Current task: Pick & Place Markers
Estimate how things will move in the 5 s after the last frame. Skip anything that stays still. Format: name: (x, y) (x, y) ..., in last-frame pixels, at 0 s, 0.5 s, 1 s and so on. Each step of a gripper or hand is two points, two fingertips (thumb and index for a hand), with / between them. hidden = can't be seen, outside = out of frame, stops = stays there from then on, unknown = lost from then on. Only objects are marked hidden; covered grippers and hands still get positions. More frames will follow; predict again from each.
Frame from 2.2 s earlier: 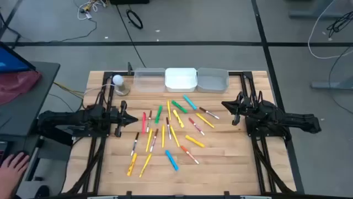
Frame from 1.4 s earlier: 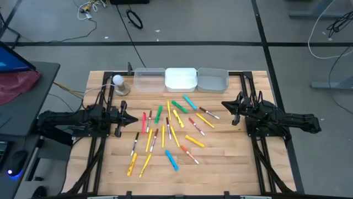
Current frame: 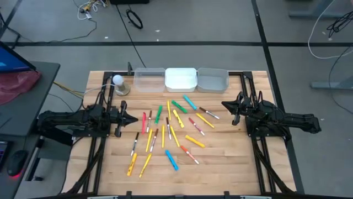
white marker with brown cap: (209, 113) (209, 113) (209, 113) (209, 113) (209, 113) (209, 113) (209, 113) hidden hidden hidden (212, 82)
robot's left gripper: (138, 120)/(138, 120) (138, 120)/(138, 120) (138, 120)/(138, 120) (138, 119)/(138, 119) (137, 114)/(137, 114) (138, 113)/(137, 114) stops
robot's right gripper: (222, 103)/(222, 103) (222, 103)/(222, 103) (222, 103)/(222, 102) (221, 105)/(221, 104) (212, 111)/(213, 109) (208, 115)/(211, 110) (209, 114)/(210, 111) (209, 110)/(209, 110) (207, 92)/(207, 91) (217, 80)/(217, 79) (212, 83)/(212, 82)

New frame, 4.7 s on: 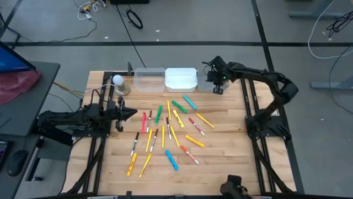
light blue marker: (190, 102) (190, 102) (190, 102) (190, 102) (190, 102) (190, 103) (190, 104) (190, 105) (187, 113) (186, 117) (186, 118)
robot's left gripper: (137, 111)/(137, 111) (137, 111)/(137, 111) (137, 111)/(137, 111) (137, 111)/(137, 111) (136, 111)/(136, 112) (137, 118)/(137, 119) (152, 121)/(151, 122) (162, 116)/(163, 117) (173, 110)/(174, 121) (185, 112)/(184, 122) (183, 115)/(182, 121)
robot's right gripper: (214, 83)/(214, 82) (211, 82)/(211, 80) (209, 82)/(209, 80) (210, 81)/(211, 77) (197, 86)/(199, 82) (193, 107)/(196, 101) (192, 109)/(195, 104) (193, 107)/(194, 106) (191, 117)/(192, 115) (191, 120)/(191, 118) (190, 120)/(190, 118)

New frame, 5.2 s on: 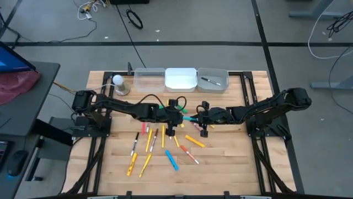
light blue marker: (186, 118) hidden hidden hidden hidden (156, 86) hidden (156, 86) hidden (156, 86) (156, 86)
robot's left gripper: (183, 116)/(182, 119) (164, 109)/(165, 112) (143, 83)/(144, 85) (147, 80)/(148, 83) (150, 79)/(151, 83) (146, 69)/(149, 76) (162, 88)/(165, 93) (172, 98)/(174, 102) (166, 83)/(168, 87) (164, 73)/(167, 77) (166, 79)/(169, 83)
robot's right gripper: (190, 120)/(190, 118) (194, 118)/(195, 112) (193, 117)/(194, 111) (193, 117)/(194, 111) (193, 117)/(194, 112) (193, 117)/(194, 112) (197, 121)/(198, 116) (198, 115)/(199, 110) (202, 123)/(203, 119) (200, 121)/(201, 115) (199, 115)/(200, 108)

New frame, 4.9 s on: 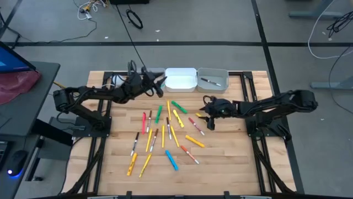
thin yellow marker: (205, 121) (205, 121) (205, 121) (204, 118) (192, 90) (182, 77) (180, 80) stops
hand on the right: outside outside outside outside outside (201, 197)/(206, 190) (200, 194)/(201, 184) outside outside outside outside
robot's left gripper: (165, 75)/(168, 78) (173, 94)/(175, 99) (174, 106)/(176, 110) (173, 104)/(175, 109) (167, 100)/(168, 103) (165, 100)/(166, 102) (163, 93)/(164, 94) (161, 88)/(162, 90) (163, 91)/(163, 93) (165, 107)/(165, 109) (162, 115)/(162, 117)
robot's right gripper: (199, 117)/(200, 110) (200, 123)/(202, 117) (210, 125)/(211, 121) (206, 120)/(206, 119) (197, 92)/(197, 91) (185, 78)/(185, 77) (185, 81)/(185, 81) (181, 81)/(182, 77) (182, 81)/(183, 77) (191, 119)/(191, 116) (195, 124)/(195, 122)

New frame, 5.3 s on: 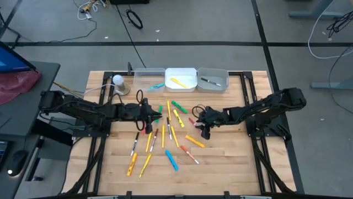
white marker with pink cap: (196, 127) (197, 127) (199, 125) (207, 107) (211, 94) (212, 85) (208, 83) stops
robot's left gripper: (162, 114)/(162, 116) (161, 111)/(162, 113) (162, 111)/(162, 113) (161, 102)/(162, 104) (162, 100)/(163, 102) (162, 100)/(163, 102) (162, 100)/(163, 102) (159, 105)/(160, 107) (155, 114)/(156, 115) (156, 110)/(161, 114) (158, 110)/(161, 112)
robot's right gripper: (195, 127)/(196, 122) (197, 129)/(198, 122) (201, 127)/(202, 125) (208, 107)/(208, 107) (216, 82)/(217, 81) (211, 86)/(212, 85) (208, 81)/(211, 77) (193, 100)/(194, 95) (189, 118)/(190, 113) stops

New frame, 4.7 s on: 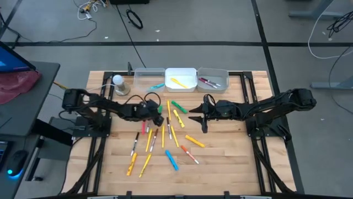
green marker: (158, 114) (157, 112) (157, 93) (152, 77) (153, 80) (154, 83) stops
robot's left gripper: (157, 110)/(161, 114) (159, 110)/(160, 112) (154, 90)/(156, 92) (150, 78)/(151, 79) (152, 81)/(153, 83) (151, 75)/(153, 79) (156, 88)/(158, 92) (161, 103)/(163, 108) (159, 101)/(161, 106) stops
robot's right gripper: (189, 117)/(189, 112) (189, 117)/(189, 112) (189, 117)/(189, 112) (188, 114)/(189, 109) (188, 114)/(189, 108) (188, 114)/(189, 108) (189, 115)/(190, 110) (176, 117)/(178, 112) (168, 112)/(171, 108) (168, 111)/(170, 108) (167, 112)/(168, 110)

